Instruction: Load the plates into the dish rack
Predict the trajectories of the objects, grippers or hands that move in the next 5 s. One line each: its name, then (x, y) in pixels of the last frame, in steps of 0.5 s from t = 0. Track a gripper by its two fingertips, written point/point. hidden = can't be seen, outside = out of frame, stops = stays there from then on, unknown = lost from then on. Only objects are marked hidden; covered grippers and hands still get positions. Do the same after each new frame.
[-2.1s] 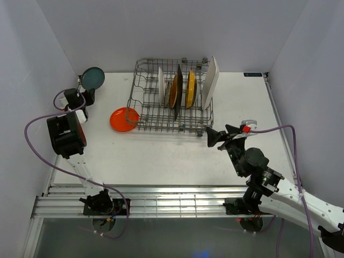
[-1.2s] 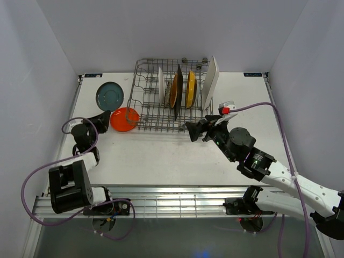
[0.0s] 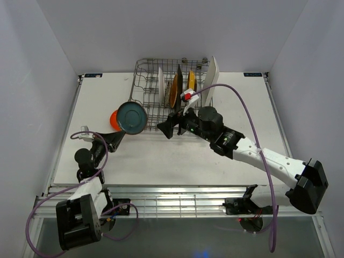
dark teal plate: (132, 118) (134, 119) (135, 120) (137, 121) (139, 122) (140, 122) (141, 123) (143, 123) (144, 108) (144, 95) (146, 88)
left gripper: (125, 131)/(125, 132) (126, 131)/(126, 133) (128, 132)/(128, 133) (129, 132)/(129, 134) (130, 133)/(130, 134) (131, 133)/(131, 135) (132, 133)/(132, 136) (132, 131)/(132, 137) (131, 131)/(132, 136) (130, 131)/(130, 136) (129, 132)/(129, 135)
right gripper: (156, 125)/(169, 139) (154, 122)/(166, 134) (148, 117)/(161, 127) (146, 115)/(158, 124) (145, 116)/(157, 124) (147, 115)/(155, 121) (149, 114)/(153, 118) (150, 114)/(154, 118) (152, 100)/(155, 104) (150, 88)/(153, 92) (147, 86)/(150, 87)

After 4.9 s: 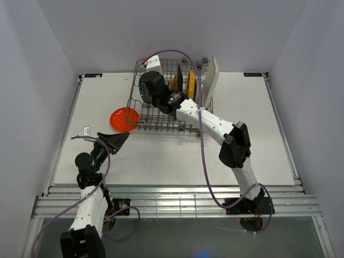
dark teal plate: (146, 89) (147, 86) (149, 81) (151, 82) (154, 83) (153, 85) (153, 87) (153, 88) (155, 88) stops
round white plate: (161, 86) (161, 86) (161, 86) (162, 86) (163, 86) (161, 86) (161, 86) (161, 86) (164, 83) (165, 82) (166, 81)
right gripper: (147, 86)/(150, 88) (147, 85)/(150, 85) (149, 79)/(153, 78) (151, 79)/(155, 78) (154, 80)/(158, 79) (153, 83)/(157, 82) (153, 85)/(156, 84) (152, 84)/(157, 84) (150, 83)/(160, 83) (150, 85)/(161, 85) (150, 86)/(161, 87)

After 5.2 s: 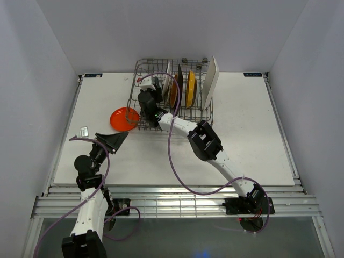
left gripper: (128, 132)/(128, 133) (128, 131)/(127, 133) (127, 131)/(126, 132) (125, 130)/(125, 132) (124, 129)/(123, 131) (123, 128)/(122, 130) (121, 127)/(120, 129) (120, 126)/(119, 129) (119, 126)/(118, 128) (117, 125)/(116, 127) (116, 124)/(115, 126)
right gripper: (150, 87)/(162, 88) (149, 89)/(158, 89) (152, 91)/(160, 93) (155, 94)/(162, 96) (157, 97)/(165, 100) (160, 100)/(167, 104) (163, 102)/(169, 107) (166, 105)/(171, 111) (168, 108)/(173, 115) (171, 111)/(175, 118) (174, 113)/(177, 122)

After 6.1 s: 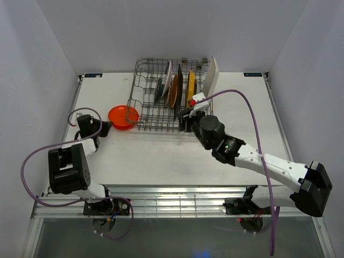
left gripper: (113, 122)/(112, 125) (113, 122)/(112, 125) (114, 122)/(113, 125) (114, 122)/(113, 125) (115, 122)/(113, 125) (115, 123)/(114, 125) (115, 123)/(114, 125) (115, 123)/(114, 126) (114, 124)/(113, 126) (113, 126)/(112, 128) (112, 129)/(111, 130)
right gripper: (180, 119)/(182, 130) (179, 119)/(181, 130) (179, 119)/(181, 130) (179, 119)/(181, 131) (179, 119)/(180, 131) (179, 119)/(180, 131) (178, 119)/(180, 131) (178, 119)/(180, 131) (178, 119)/(180, 131) (173, 119)/(178, 133) (169, 120)/(176, 135)

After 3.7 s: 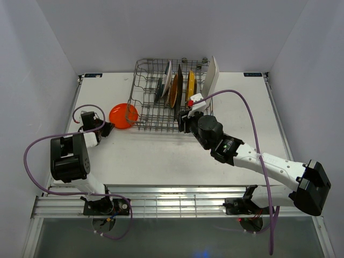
orange plate: (123, 116) (123, 117) (122, 120) (120, 124) (110, 124) (103, 122) (112, 120) (122, 119) (130, 119) (135, 124) (136, 125)
left gripper: (114, 124)/(113, 126) (114, 125)/(113, 127) (113, 127)/(111, 128) (111, 131)/(110, 132) (103, 132)/(103, 134) (96, 132)/(97, 134) (103, 130)/(104, 132) (111, 128)/(111, 130) (117, 129)/(117, 131) (121, 133)/(121, 134) (122, 134)/(122, 136)
right gripper: (178, 119)/(180, 131) (176, 119)/(179, 132) (172, 119)/(177, 134) (168, 121)/(175, 135) (164, 123)/(173, 137) (157, 125)/(168, 138) (153, 125)/(166, 134) (149, 124)/(164, 130) (147, 124)/(162, 130) stops

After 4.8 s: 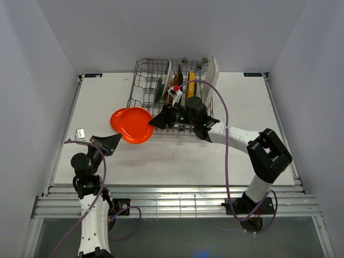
orange plate: (135, 125) (136, 126) (137, 126) (140, 119) (142, 102) (143, 90) (145, 84) (147, 84) (149, 86) stops
left gripper: (122, 134)/(122, 135) (122, 134)/(122, 136) (124, 133)/(123, 136) (125, 132)/(124, 135) (125, 132)/(124, 134) (125, 132)/(124, 135) (122, 132)/(122, 134) (119, 129)/(120, 132) stops
right gripper: (148, 123)/(162, 129) (147, 123)/(160, 129) (149, 121)/(155, 125) (152, 115)/(155, 118) (153, 100)/(156, 104) (151, 92)/(153, 95) (148, 89)/(151, 91) (149, 89)/(152, 89) (150, 89)/(154, 88) stops

